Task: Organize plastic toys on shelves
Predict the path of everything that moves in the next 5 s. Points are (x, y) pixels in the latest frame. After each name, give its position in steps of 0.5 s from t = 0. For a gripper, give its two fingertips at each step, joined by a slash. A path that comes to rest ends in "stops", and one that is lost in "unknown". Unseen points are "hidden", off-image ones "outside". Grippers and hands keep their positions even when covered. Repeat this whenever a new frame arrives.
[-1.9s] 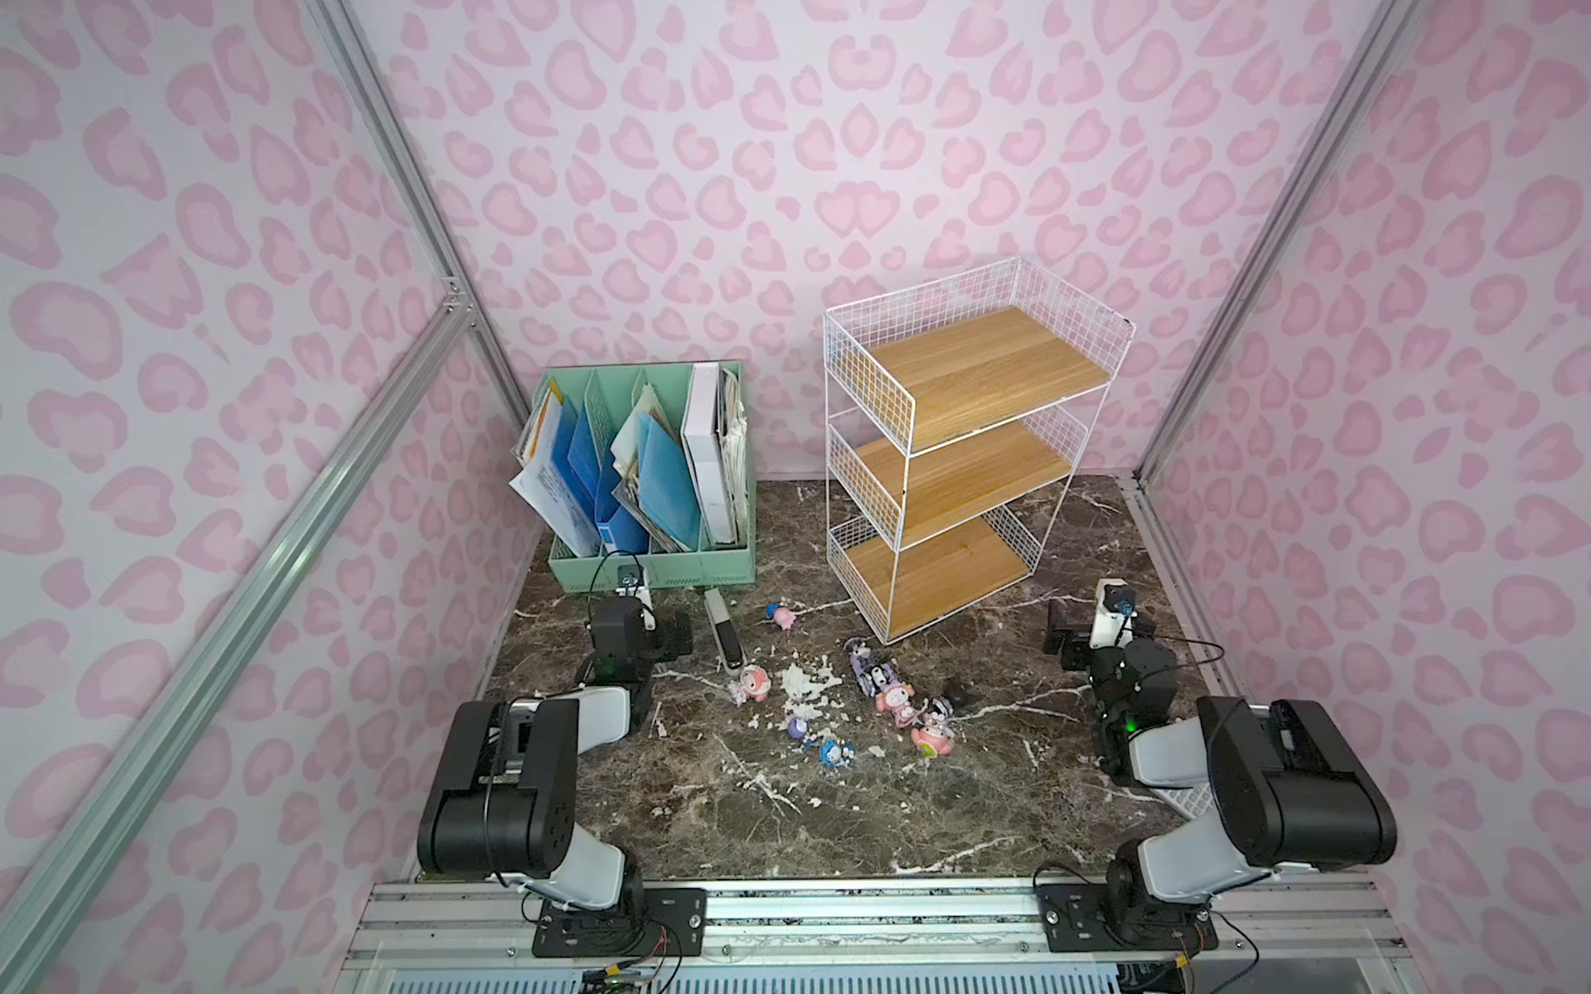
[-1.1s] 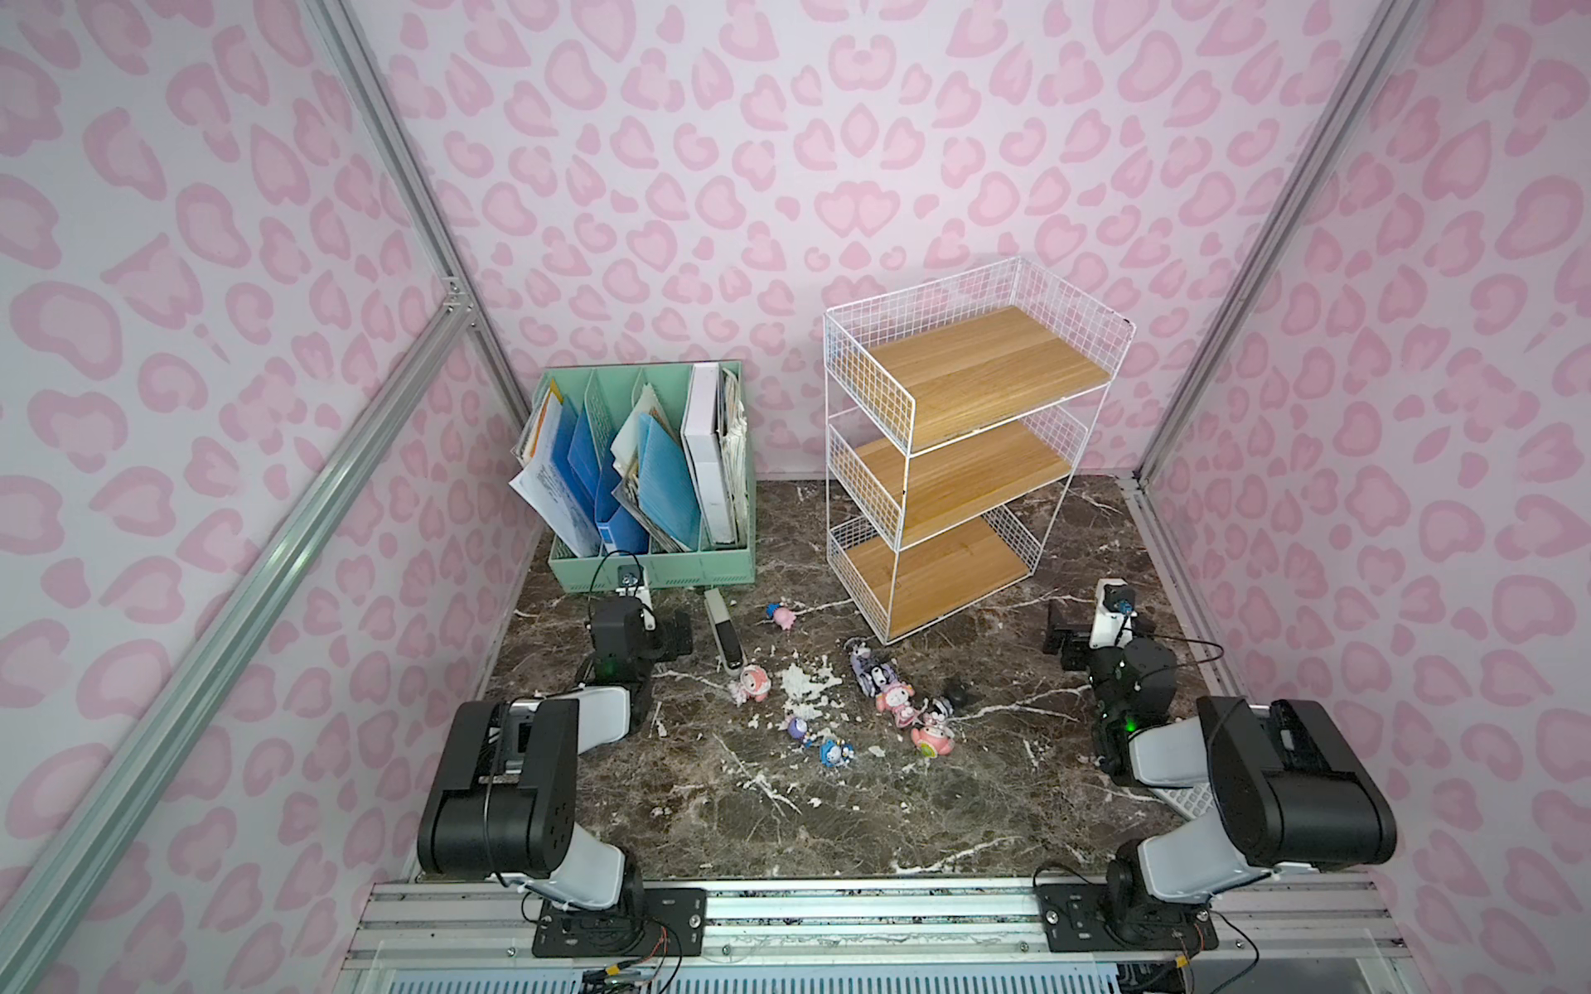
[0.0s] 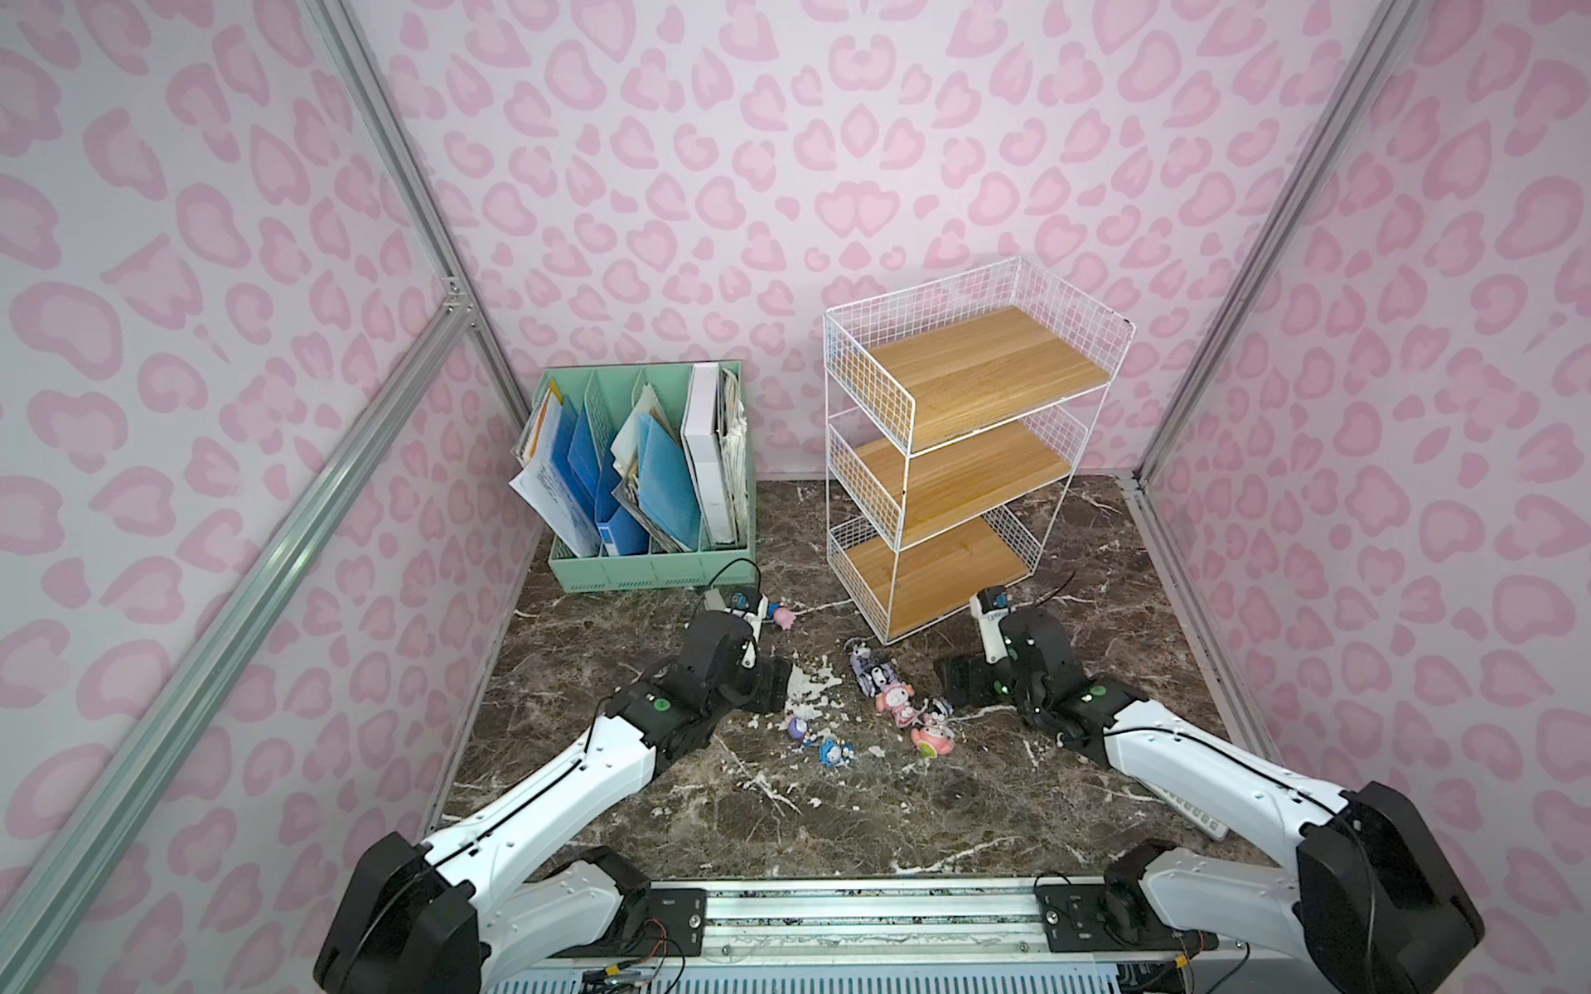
pink figurine with yellow-green cap: (932, 738) hidden hidden hidden hidden hidden (917, 775) hidden hidden hidden (927, 768)
robot's left gripper: (745, 651)/(792, 661) (750, 686)/(807, 702) (756, 683)/(812, 700) (735, 677)/(795, 687) (688, 689)/(751, 684) (679, 690)/(743, 683) (684, 689)/(748, 683) (676, 682)/(739, 674) (676, 686)/(739, 678) (693, 684)/(756, 681) (694, 683)/(757, 681)
robot's right gripper: (937, 662)/(990, 652) (906, 745)/(954, 725) (867, 788)/(911, 760) (859, 765)/(895, 723) (873, 757)/(886, 714) (875, 762)/(883, 720) (889, 789)/(899, 745) (902, 813)/(911, 760) (908, 788)/(918, 750) (894, 800)/(907, 758) (909, 802)/(918, 763)

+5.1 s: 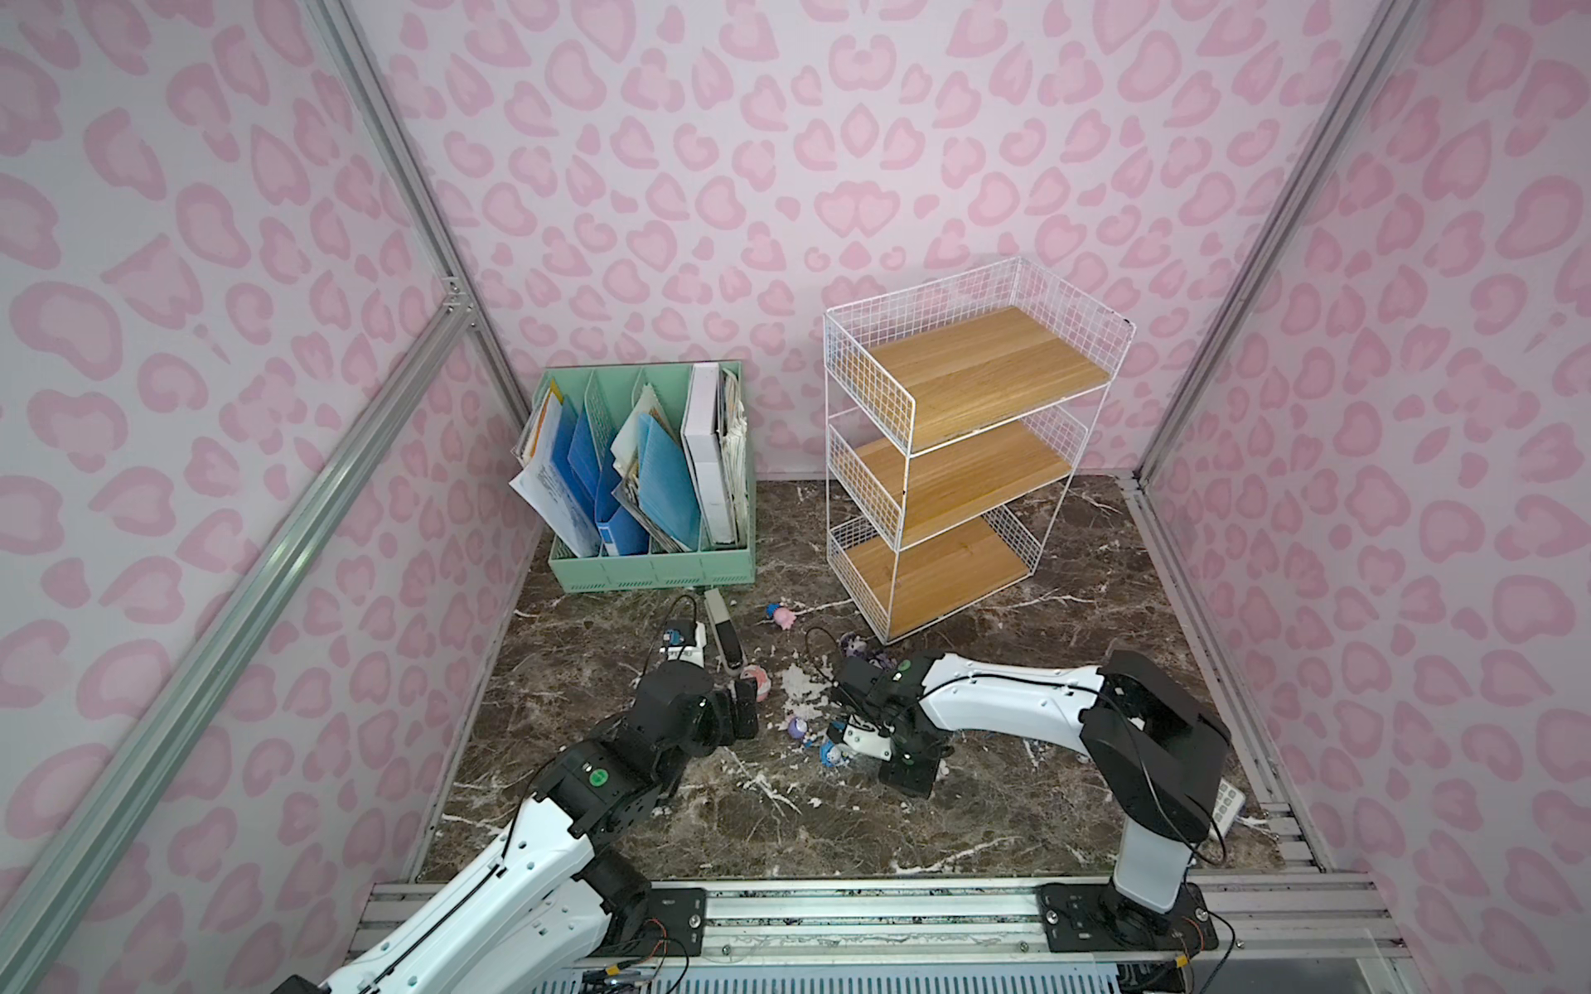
pink figurine with yellow-green cap: (927, 768) (932, 764) (936, 761) (942, 753) hidden (942, 755) hidden (928, 653) (913, 646) stops
robot's left gripper: (694, 683)/(758, 681) (747, 684)/(804, 696) (765, 680)/(820, 698) (762, 679)/(818, 698) (758, 678)/(814, 696) (755, 679)/(811, 697) (773, 683)/(826, 705) (843, 659)/(876, 699) (885, 638)/(908, 680) (900, 639)/(916, 670) (903, 643)/(912, 660)
robot's right gripper: (910, 791)/(918, 762) (927, 759)/(950, 748) (914, 756)/(948, 747) (919, 765)/(955, 741) (921, 767)/(947, 736) (927, 764)/(946, 741) (912, 709)/(935, 697) (914, 633)/(932, 632) (901, 631)/(916, 633) stops

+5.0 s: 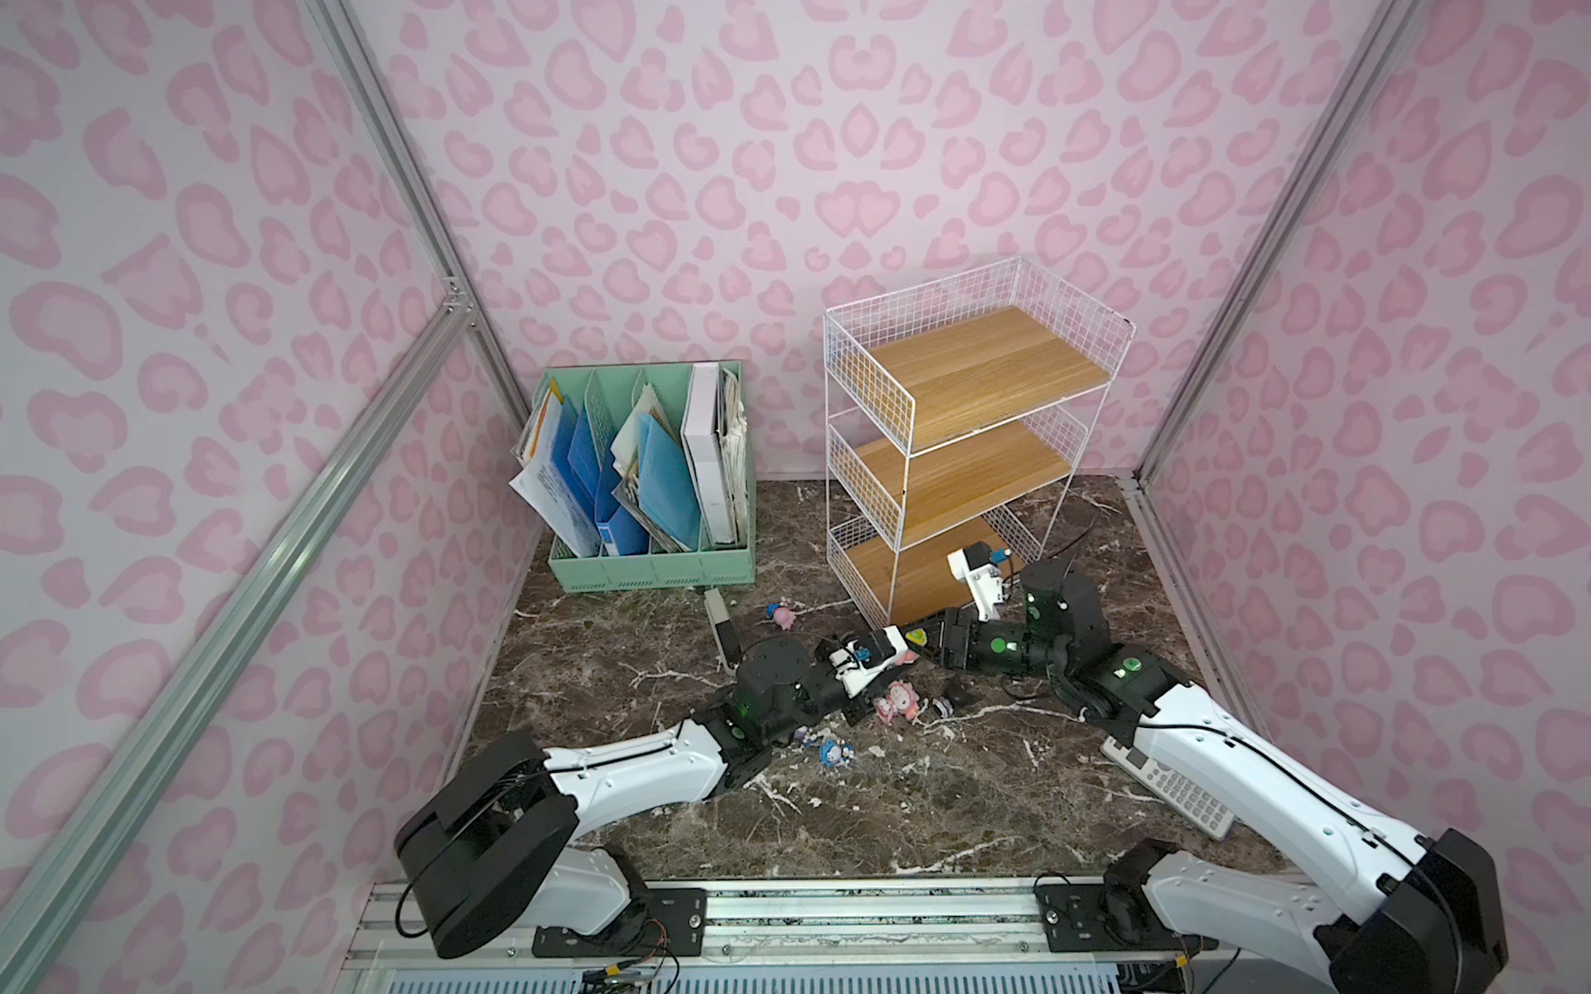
pink figurine with yellow-green cap: (910, 646) (895, 611) (892, 614) (889, 616) (887, 619) (890, 617) (909, 605) (974, 503) (985, 389) (964, 370) (943, 382)
robot's left gripper: (904, 644)/(913, 660) (895, 621)/(905, 636) (895, 631)/(904, 646) (890, 633)/(899, 648) (887, 635)/(897, 650) (887, 634)/(897, 649) (886, 627)/(902, 652) (856, 594)/(902, 647) (802, 540)/(860, 576) stops
robot's right gripper: (896, 633)/(909, 637) (914, 607)/(946, 588) (870, 624)/(908, 578) (867, 628)/(897, 594) (862, 632)/(893, 599) (861, 631)/(885, 604) (880, 618)/(906, 592) (940, 524)/(974, 500) (958, 379)/(999, 356) (928, 372)/(964, 352) (913, 388)/(948, 368)

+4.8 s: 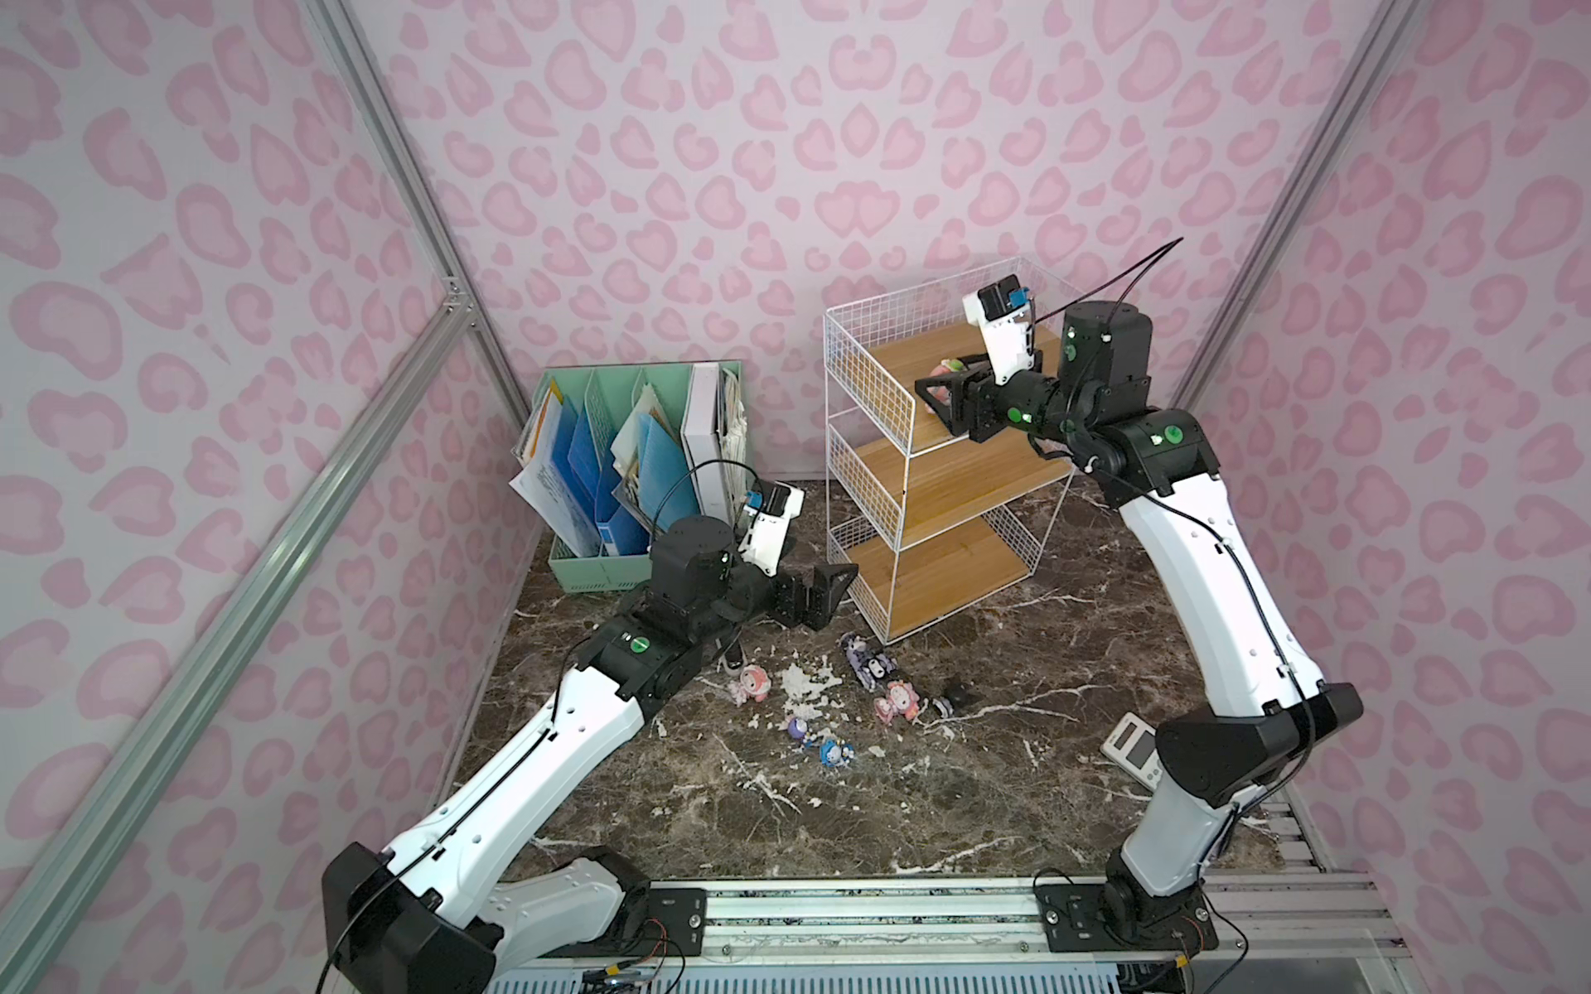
pink figurine with white-rimmed hood: (751, 683) (751, 683) (751, 683) (751, 683) (751, 683) (751, 683) hidden hidden hidden hidden (795, 666)
robot's left gripper: (799, 538)/(854, 567) (802, 541)/(856, 570) (802, 542)/(857, 571) (800, 553)/(854, 581) (743, 651)/(797, 661) (718, 666)/(755, 662) (738, 676)/(768, 671) (741, 700)/(779, 694) (751, 687)/(785, 678) (769, 688)/(787, 686) (782, 689)/(797, 689)
robot's right gripper: (919, 385)/(954, 365) (906, 389)/(941, 369) (898, 392)/(942, 367) (911, 400)/(964, 369) (950, 545)/(1004, 513) (907, 668)/(946, 631) (897, 676)/(934, 639) (882, 683)/(917, 646) (868, 694)/(903, 657) (856, 696)/(892, 660) (845, 691)/(883, 662)

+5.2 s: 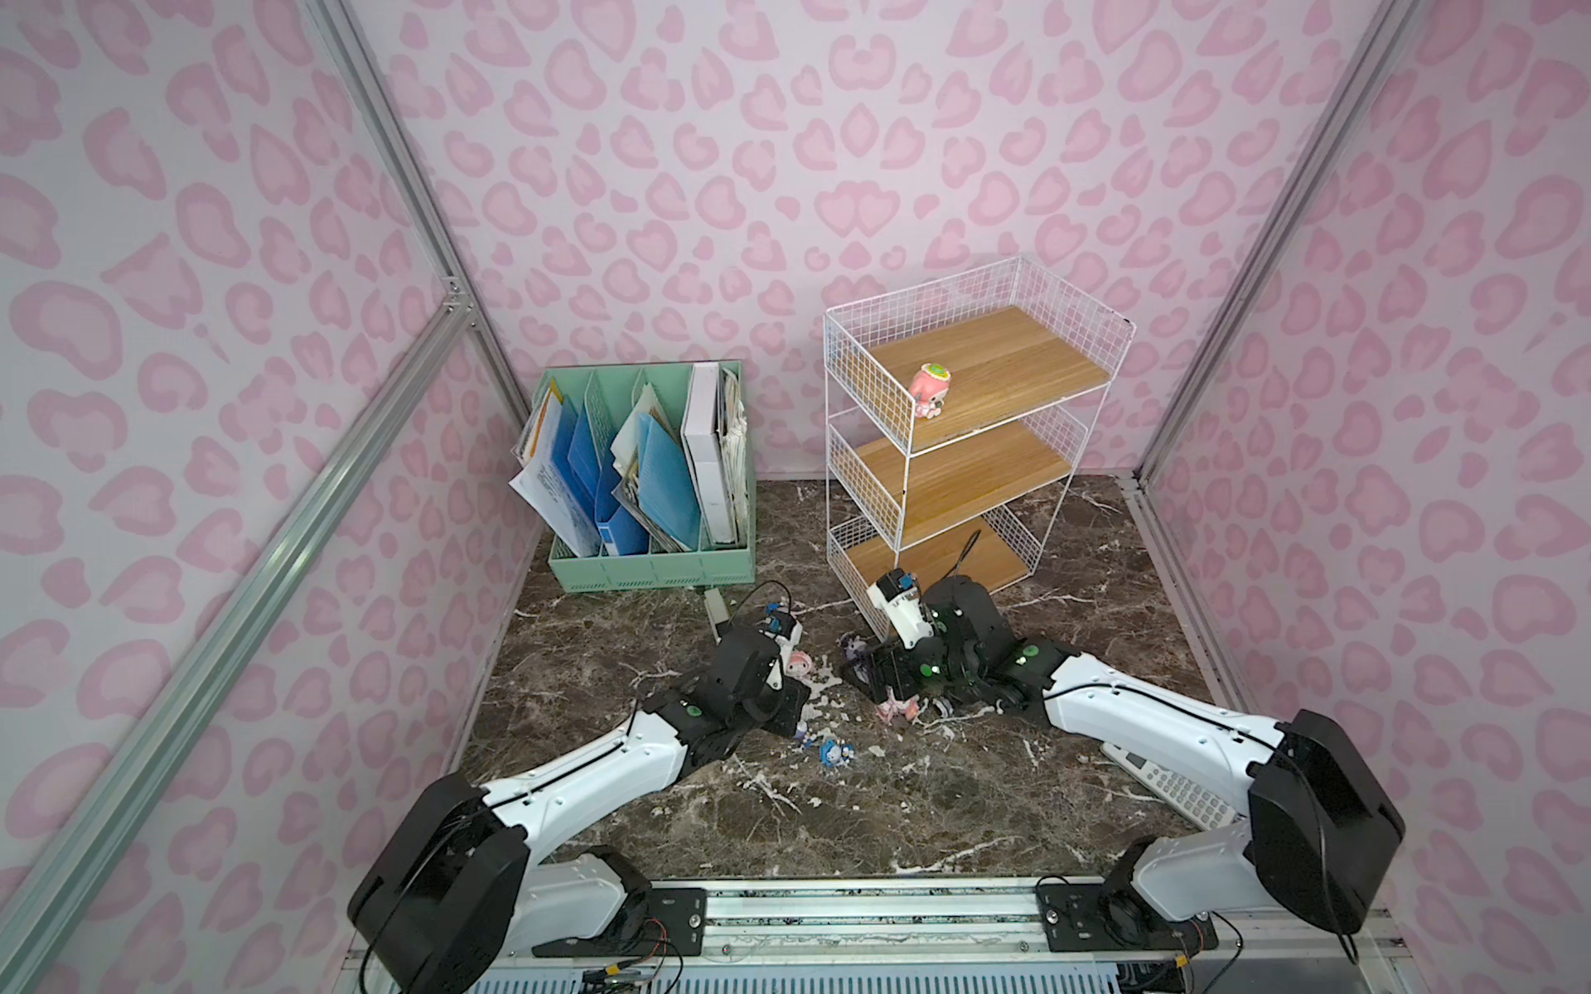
pink figurine with white-rimmed hood: (795, 666) (797, 672) (813, 667) (886, 624) (961, 560) (1024, 432) (1009, 368) (994, 373) stops
robot's left gripper: (795, 684)/(810, 689) (823, 685)/(836, 698) (843, 684)/(854, 699) (853, 674)/(870, 699) (824, 580)/(876, 627) (813, 519)/(871, 556) stops
robot's right gripper: (840, 673)/(879, 652) (829, 668)/(863, 654) (834, 675)/(851, 662) (852, 663)/(861, 651) (957, 563)/(974, 545) (1017, 413)/(1042, 395) (997, 366)/(1019, 349) (979, 373)/(998, 356) (969, 378)/(989, 358) (981, 386)/(1011, 357) (999, 386)/(1030, 359)

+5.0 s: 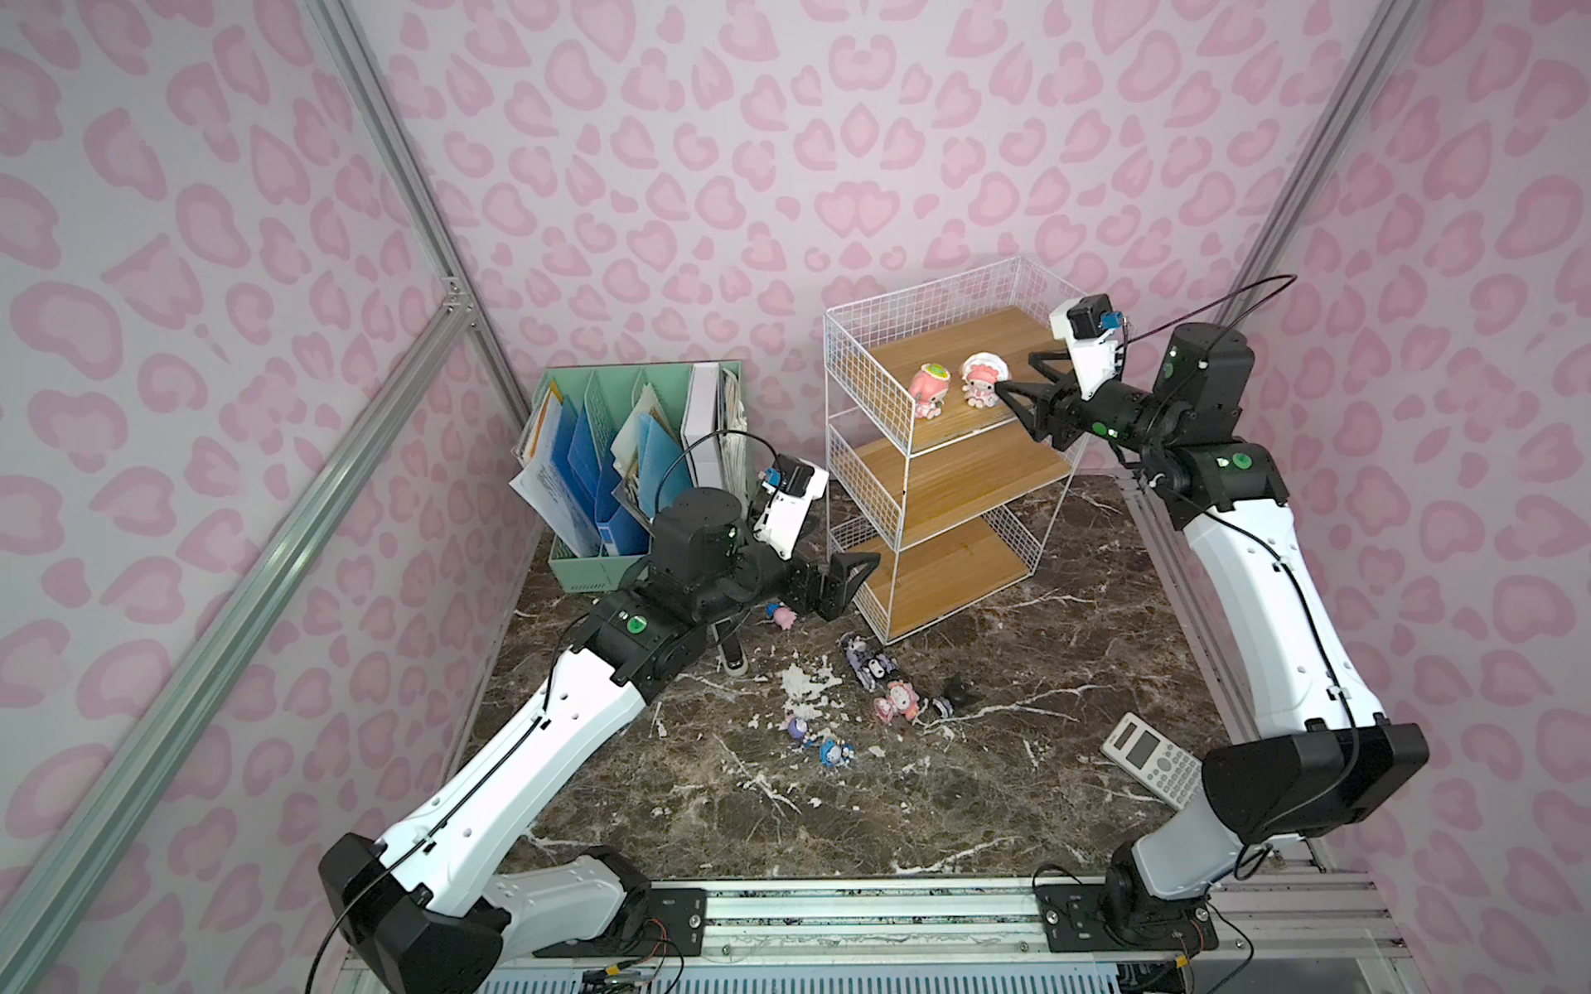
pink bunny figurine: (897, 703) (897, 703) (897, 703) (897, 703) (897, 703) (897, 703) (897, 699) (897, 698) (906, 690) (946, 644) (1055, 492)
robot's left gripper: (821, 518)/(875, 557) (816, 507)/(871, 548) (815, 506)/(870, 547) (792, 616)/(845, 641) (830, 697)/(867, 714) (862, 697)/(883, 707) (877, 701)/(894, 708) (882, 703)/(898, 710) (879, 694)/(902, 705) (839, 623)/(881, 649) (827, 530)/(885, 574)
robot's right gripper: (999, 386)/(1030, 359) (1002, 379)/(1034, 354) (1005, 372)/(1038, 348) (966, 519)/(1007, 491) (911, 706)/(943, 699) (897, 713)/(927, 720) (896, 702)/(921, 711) (890, 689)/(909, 697) (894, 691)/(910, 695) (936, 641)/(955, 632) (1051, 488)/(1080, 473)

